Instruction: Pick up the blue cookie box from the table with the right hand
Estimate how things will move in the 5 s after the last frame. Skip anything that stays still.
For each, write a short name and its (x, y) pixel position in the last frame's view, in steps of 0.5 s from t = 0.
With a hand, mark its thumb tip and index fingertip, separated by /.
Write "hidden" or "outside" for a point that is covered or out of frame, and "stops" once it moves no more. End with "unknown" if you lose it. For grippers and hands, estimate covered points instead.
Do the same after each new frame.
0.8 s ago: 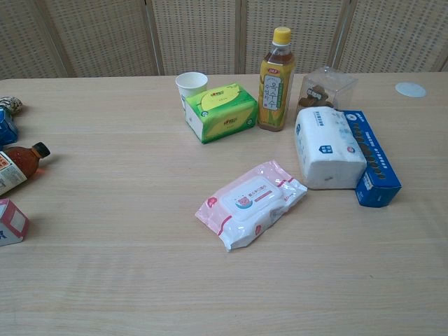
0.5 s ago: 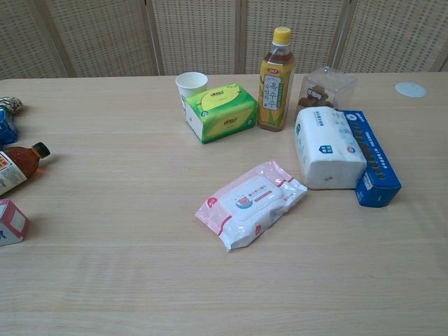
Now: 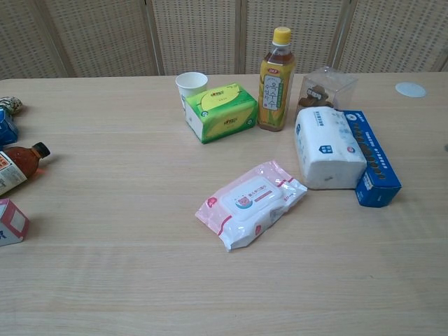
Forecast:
blue cookie box: (368, 158) (368, 158) (368, 158) (368, 158) (368, 158) (370, 158) (384, 151) (394, 146) (393, 146) (395, 146) (402, 144)
right robot hand: outside outside (328, 166)/(341, 105) (333, 169)/(347, 107) (339, 180)/(349, 114) (356, 183)/(356, 116) (393, 172)/(392, 108) (419, 165)/(416, 103) (405, 171)/(392, 113) (409, 169)/(394, 121) (416, 167)/(409, 127)

